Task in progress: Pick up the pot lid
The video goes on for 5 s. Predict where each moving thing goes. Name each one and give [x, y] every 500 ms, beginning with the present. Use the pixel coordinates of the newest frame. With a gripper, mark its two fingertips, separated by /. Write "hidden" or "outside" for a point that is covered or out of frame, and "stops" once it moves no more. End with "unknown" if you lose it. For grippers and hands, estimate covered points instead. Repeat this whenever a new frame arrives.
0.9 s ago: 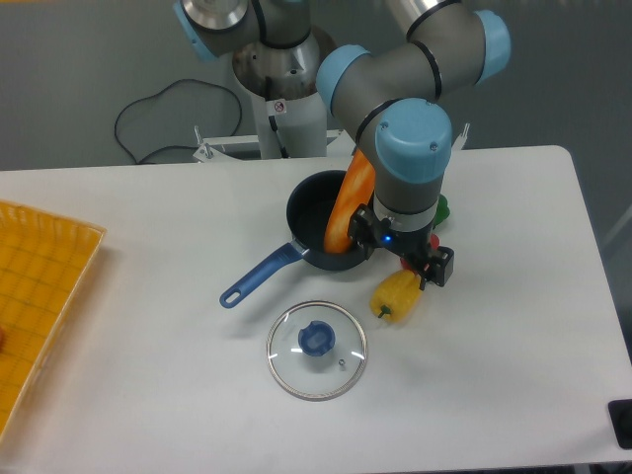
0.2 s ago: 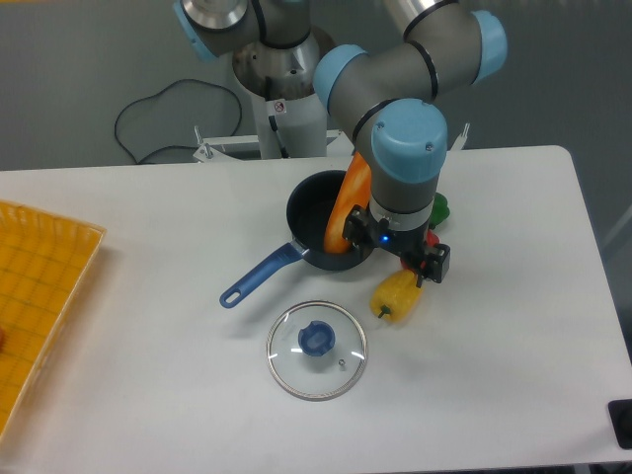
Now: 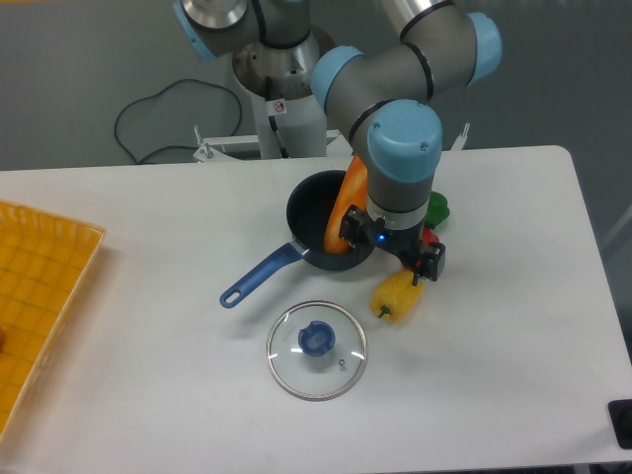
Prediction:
gripper: [413, 279]/[361, 255] [403, 280]/[350, 259] [399, 292]/[345, 279] [388, 304]/[332, 299] [371, 318]/[316, 316] [367, 323]/[313, 321] [351, 328]/[298, 327] [347, 331]/[294, 331] [344, 336]/[292, 336] [341, 337]/[295, 337] [336, 338]/[298, 338]

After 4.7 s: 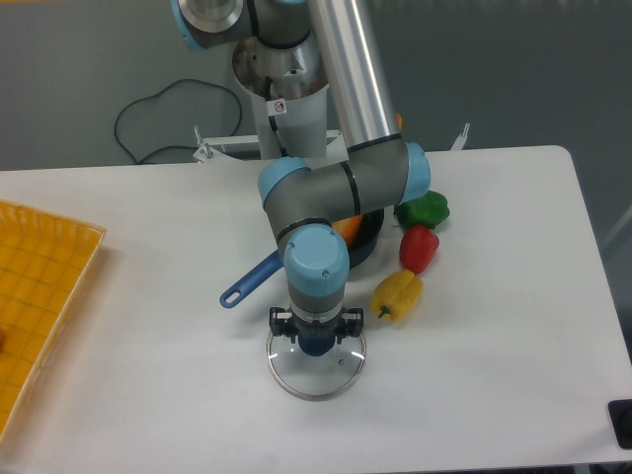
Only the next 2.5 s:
glass pot lid with blue knob: [317, 351] [316, 351] [316, 350] [318, 346] [327, 332] [338, 317]
gripper: [339, 338]/[296, 337] [335, 339]/[299, 338] [332, 339]/[303, 338] [331, 336]/[305, 336] [339, 320]/[312, 319] [352, 302]/[326, 300]

